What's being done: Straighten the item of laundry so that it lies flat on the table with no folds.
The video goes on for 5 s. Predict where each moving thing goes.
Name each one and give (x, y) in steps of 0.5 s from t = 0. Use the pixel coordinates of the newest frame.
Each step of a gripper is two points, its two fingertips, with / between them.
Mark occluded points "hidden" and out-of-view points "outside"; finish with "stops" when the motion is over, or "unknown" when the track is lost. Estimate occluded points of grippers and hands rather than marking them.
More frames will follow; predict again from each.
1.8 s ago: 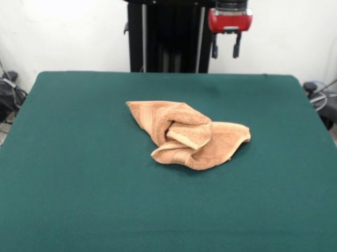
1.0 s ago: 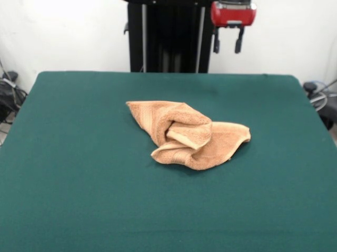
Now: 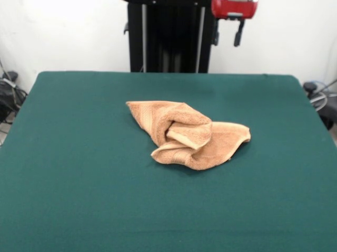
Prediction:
gripper: (236, 45)/(220, 44) (236, 45)/(220, 44) (236, 45)/(220, 45) (232, 48)/(217, 48) (229, 53)/(214, 53) (232, 59)/(217, 59) (231, 62)/(217, 62) (233, 57)/(219, 57) (242, 49)/(228, 50) (243, 46)/(228, 48) (237, 46)/(223, 47)

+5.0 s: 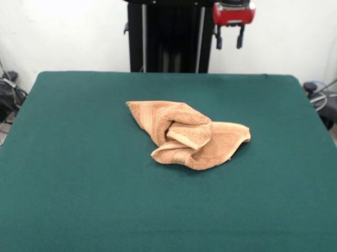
gripper: (239, 47)/(224, 48) (236, 44)/(221, 45) (237, 46)/(222, 47) (238, 51)/(223, 51) (239, 56)/(224, 57) (240, 65)/(225, 66) (240, 75)/(225, 76) (241, 87)/(226, 88) (244, 97)/(228, 98) (241, 102)/(225, 101) (242, 104)/(225, 104)

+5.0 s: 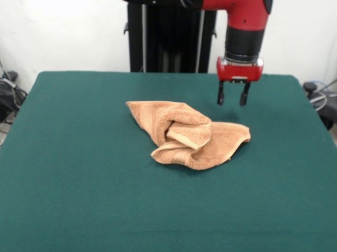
gripper: (242, 104)/(225, 104) (247, 107)/(231, 107) (245, 115)/(229, 115) (246, 123)/(229, 123) (246, 127)/(229, 126) (246, 127)/(229, 127) (251, 129)/(234, 128) (252, 129)/(235, 128) (252, 129)/(235, 129) (252, 130)/(236, 130) (255, 132)/(238, 132)

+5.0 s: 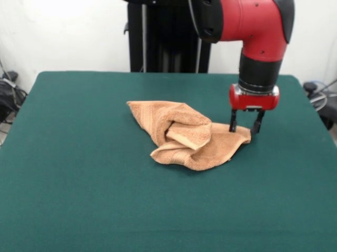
gripper: (255, 132)/(238, 132) (247, 133)/(247, 133) (247, 133)/(247, 133) (247, 133)/(247, 133) (247, 133)/(247, 133) (246, 133)/(246, 133) (246, 134)/(246, 134) (246, 135)/(246, 135) (246, 135)/(246, 135) (246, 134)/(246, 134) (249, 133)/(249, 133)

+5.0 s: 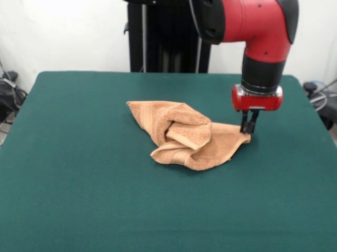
gripper: (249, 133)/(249, 133) (250, 131)/(250, 131) (251, 131)/(251, 131) (251, 131)/(251, 131) (251, 131)/(251, 131) (252, 131)/(252, 131) (252, 131)/(252, 131) (253, 131)/(251, 131) (261, 131)/(243, 131) stops

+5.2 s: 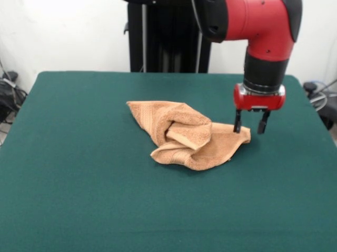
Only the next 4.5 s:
gripper: (260, 132)/(243, 132) (255, 136)/(238, 136) (255, 136)/(238, 136) (254, 137)/(237, 137) (255, 137)/(237, 137) (255, 137)/(238, 137) (257, 138)/(239, 137) (259, 140)/(241, 139) (257, 141)/(239, 139) (257, 142)/(239, 140)

